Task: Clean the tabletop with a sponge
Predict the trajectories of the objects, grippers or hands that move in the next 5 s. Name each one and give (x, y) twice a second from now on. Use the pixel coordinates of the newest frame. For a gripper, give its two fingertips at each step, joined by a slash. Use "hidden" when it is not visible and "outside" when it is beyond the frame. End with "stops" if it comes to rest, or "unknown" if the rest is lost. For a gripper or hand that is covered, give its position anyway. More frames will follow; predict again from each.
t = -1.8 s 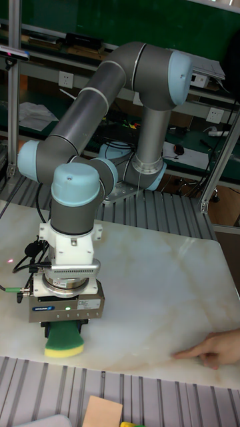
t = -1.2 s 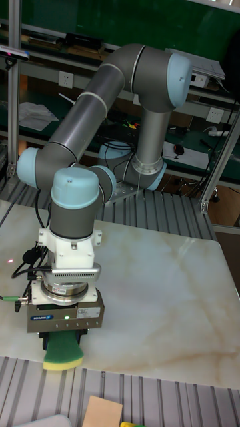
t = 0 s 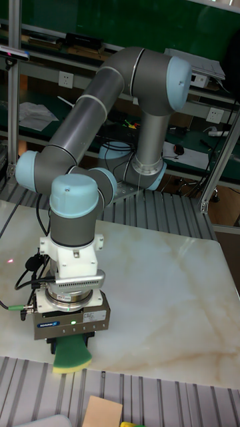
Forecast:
green and yellow sponge: (70, 350) (73, 351) (75, 352) (71, 352) (71, 351) (73, 351) (77, 351) (81, 351) (84, 350) (86, 350) (89, 350)
black two-finger gripper: (53, 353)/(86, 348) (56, 354)/(89, 349) (58, 355)/(91, 350) (54, 354)/(87, 350) (54, 353)/(87, 350) (56, 353)/(90, 350) (59, 353)/(93, 349) (64, 353)/(97, 349) (67, 353)/(100, 349) (70, 353)/(103, 349) (72, 352)/(105, 349)

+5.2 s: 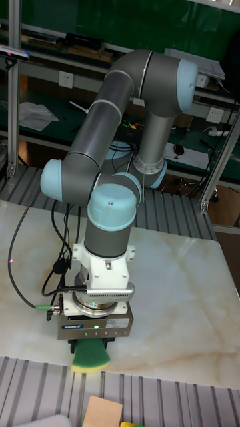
green and yellow sponge: (90, 350) (91, 350) (93, 349) (96, 349) (98, 347) (99, 346) (102, 344) (107, 342) (111, 341) (113, 340) (116, 338)
black two-finger gripper: (73, 352)/(106, 349) (75, 352)/(107, 349) (77, 352)/(109, 349) (79, 351)/(112, 348) (81, 349)/(113, 347) (82, 348)/(115, 346) (86, 346)/(118, 344) (90, 344)/(123, 342) (94, 343)/(127, 340) (97, 341)/(129, 339) (99, 340)/(131, 338)

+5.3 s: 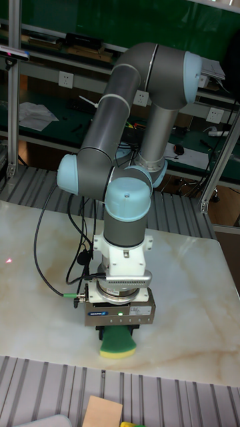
green and yellow sponge: (117, 338) (105, 338) (103, 337) (103, 336) (104, 335) (107, 337) (110, 339) (112, 342) (111, 345) (111, 348) (113, 350)
black two-finger gripper: (101, 340)/(132, 337) (89, 340)/(121, 337) (86, 339)/(118, 336) (87, 338)/(118, 334) (88, 338)/(119, 334) (90, 340)/(122, 336) (93, 342)/(125, 338) (95, 344)/(127, 340) (94, 347)/(127, 344) (93, 350)/(126, 347) (95, 351)/(128, 349)

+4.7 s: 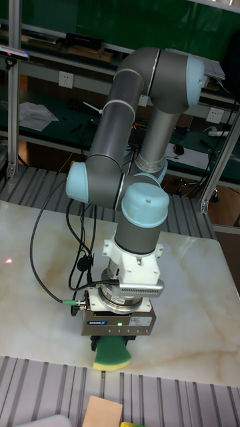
green and yellow sponge: (111, 349) (114, 350) (117, 352) (121, 353) (124, 354) (127, 354) (129, 355) (132, 355) (136, 355) (140, 355) (145, 355)
black two-finger gripper: (93, 350)/(126, 348) (97, 352)/(130, 350) (100, 353)/(133, 351) (103, 354)/(136, 353) (107, 355)/(140, 354) (109, 355)/(143, 355) (112, 355)/(145, 355) (115, 356)/(148, 356) (119, 356)/(152, 356) (123, 355)/(156, 356) (128, 355)/(160, 356)

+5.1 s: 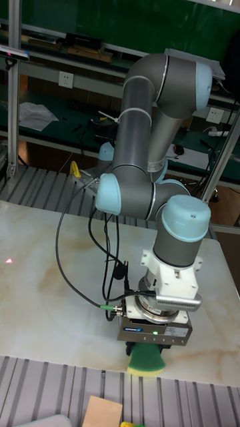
green and yellow sponge: (145, 355) (151, 354) (156, 353) (161, 353) (168, 351) (175, 349) (179, 346) (180, 342) (180, 338) (176, 341) (167, 353)
black two-finger gripper: (129, 355)/(161, 356) (134, 354)/(166, 355) (139, 353)/(171, 355) (144, 352)/(177, 354) (151, 350)/(184, 352) (159, 348)/(191, 350) (163, 345)/(195, 347) (163, 341)/(195, 343) (164, 337)/(196, 338) (161, 341)/(191, 339) (152, 357)/(181, 348)

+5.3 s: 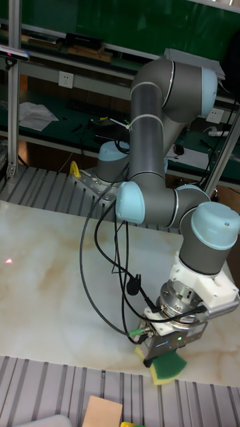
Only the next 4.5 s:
green and yellow sponge: (161, 360) (162, 360) (163, 360) (162, 359) (161, 357) (159, 356) (154, 356) (148, 355) (143, 347) (139, 340)
black two-finger gripper: (147, 366)/(174, 353) (149, 367)/(175, 353) (150, 367)/(175, 352) (150, 366)/(174, 350) (149, 364)/(173, 349) (146, 363)/(171, 348) (141, 363)/(166, 347) (135, 362)/(161, 347) (128, 353)/(157, 340) (123, 345)/(154, 334)

